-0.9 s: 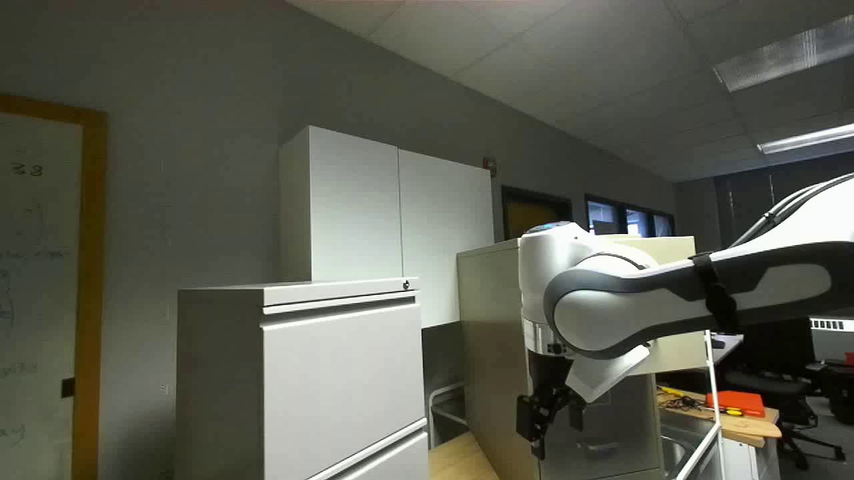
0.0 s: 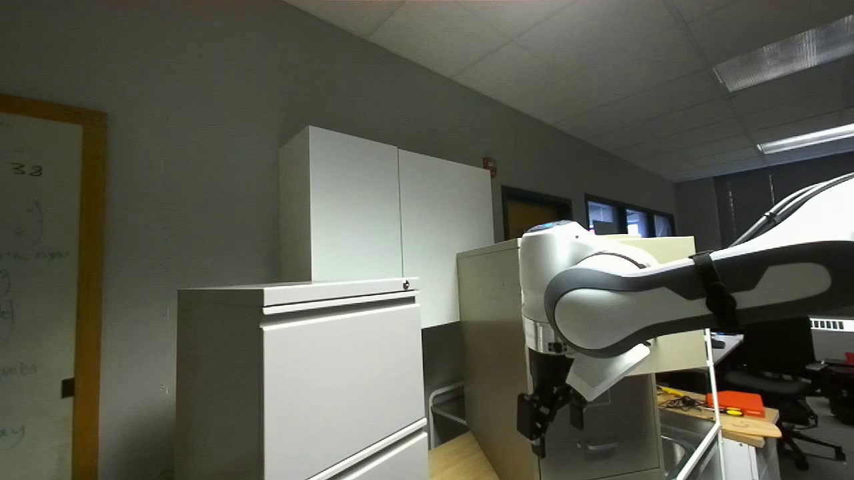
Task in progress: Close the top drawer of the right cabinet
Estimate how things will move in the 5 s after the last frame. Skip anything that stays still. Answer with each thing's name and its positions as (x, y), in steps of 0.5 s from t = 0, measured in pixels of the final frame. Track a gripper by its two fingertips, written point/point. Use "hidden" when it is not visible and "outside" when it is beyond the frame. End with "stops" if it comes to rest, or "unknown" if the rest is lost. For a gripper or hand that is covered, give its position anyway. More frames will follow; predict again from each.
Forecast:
beige filing cabinet drawer with label: (617, 308) (617, 308) (617, 308) (617, 308) (617, 308) (615, 308) (610, 306) (601, 305) (594, 304) (588, 302) (584, 301)
gripper: (576, 428)/(541, 453) (595, 409)/(557, 427) (605, 381)/(588, 383) (615, 334)/(615, 334) (612, 286)/(611, 286) (606, 277)/(605, 277) (597, 277)/(597, 277) (583, 277)/(583, 277) (575, 277)/(575, 277) (567, 277)/(566, 277) (561, 277)/(561, 277)

